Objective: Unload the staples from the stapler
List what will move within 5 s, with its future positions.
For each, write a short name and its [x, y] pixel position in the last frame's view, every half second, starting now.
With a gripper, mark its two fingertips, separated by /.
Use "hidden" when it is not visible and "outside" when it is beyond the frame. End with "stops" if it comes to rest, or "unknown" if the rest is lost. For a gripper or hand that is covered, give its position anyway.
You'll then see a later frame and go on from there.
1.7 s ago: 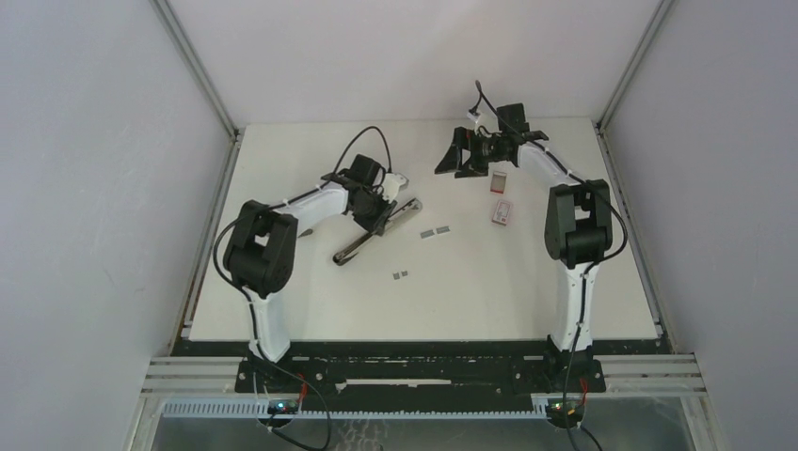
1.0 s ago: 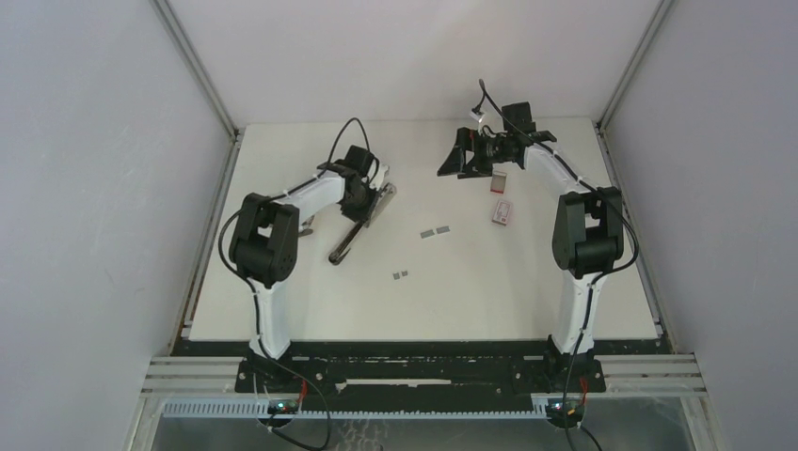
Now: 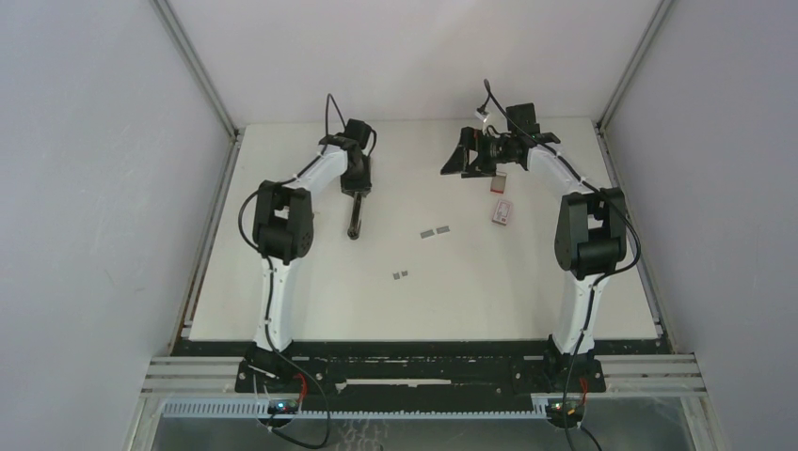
small cardboard staple box tray: [497, 182] [497, 182] [497, 182] [497, 182] [497, 182] [496, 186] [486, 195] [473, 204] [464, 209] stops
robot's left gripper: [355, 196]/[364, 195] [345, 192]/[371, 190] [323, 158]/[358, 159] [274, 203]/[308, 209] [288, 214]/[318, 227] [295, 216]/[322, 230] [297, 217]/[324, 231] [299, 217]/[326, 232] [301, 217]/[327, 232] [301, 217]/[326, 232] [278, 207]/[310, 221]
robot's right gripper: [444, 171]/[463, 174] [454, 167]/[478, 166] [486, 160]/[518, 157] [499, 157]/[528, 157] [485, 157]/[509, 158] [483, 164]/[505, 171] [479, 172]/[499, 180] [459, 198]/[480, 203] [454, 202]/[476, 206] [452, 202]/[477, 203] [467, 167]/[498, 147]

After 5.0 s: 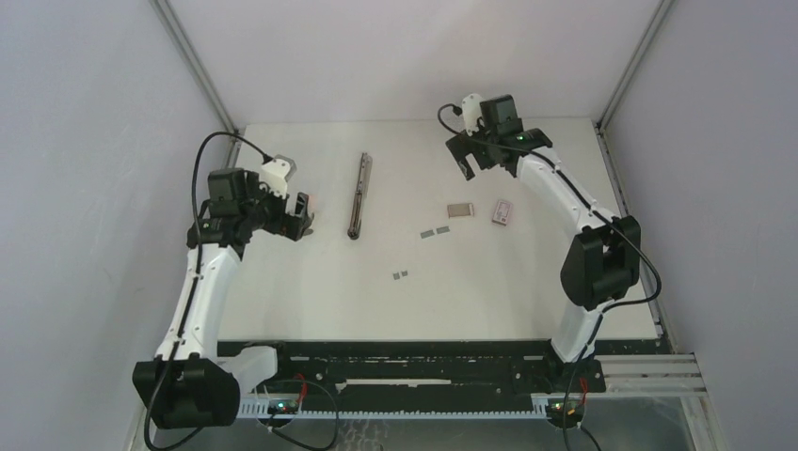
grey staple strip: [443, 229] [443, 229] [443, 229] [443, 229] [443, 229] [443, 229] [443, 229] [442, 229] [442, 228] [436, 216] [440, 207]
robot's left gripper: [278, 207]/[310, 221] [271, 216]/[304, 229] [279, 226]/[310, 245] stops
robot's right gripper: [467, 168]/[497, 148] [459, 190]/[480, 162] [436, 224]/[439, 199] [436, 220]/[436, 210] [444, 228]/[443, 219] [444, 228]/[444, 219] [444, 227]/[444, 219] [443, 228]/[443, 222] [442, 227]/[442, 226] [437, 218]/[437, 218] [447, 201]/[448, 201]

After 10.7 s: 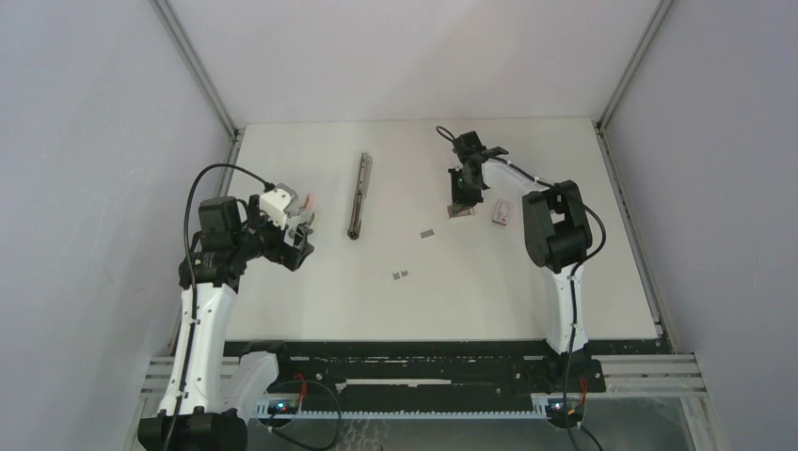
robot's right gripper: [456, 211]/[456, 211] [456, 212]/[457, 212] [455, 211]/[456, 211] [449, 208]/[456, 208] [422, 218]/[432, 210] [421, 230]/[431, 222] [420, 237]/[430, 229] [423, 243]/[433, 236] [423, 245]/[430, 241] [426, 238]/[432, 236] [426, 238]/[431, 236]

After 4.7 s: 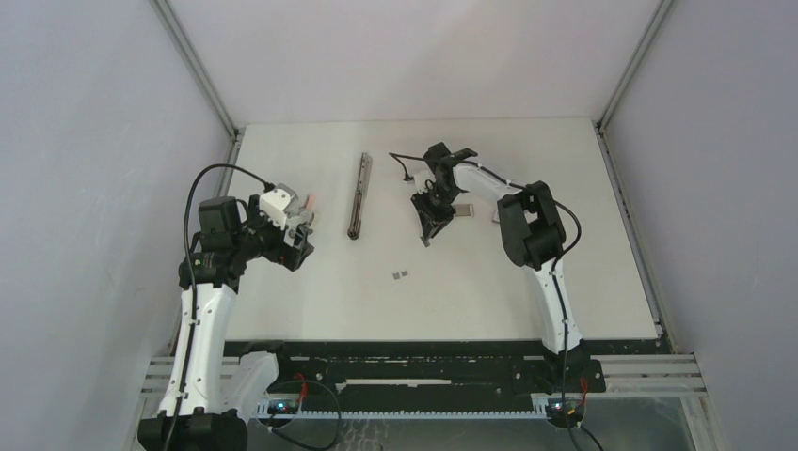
grey staple strip: [425, 240] [425, 240] [425, 240] [425, 242] [428, 240] [431, 237] [458, 205] stops
robot's right gripper: [427, 238]/[431, 236] [426, 239]/[430, 237] [426, 239]/[429, 237] [425, 239]/[429, 238] [427, 239]/[428, 238] [431, 235]/[431, 235] [463, 197]/[464, 197] [465, 202]/[465, 202] stops

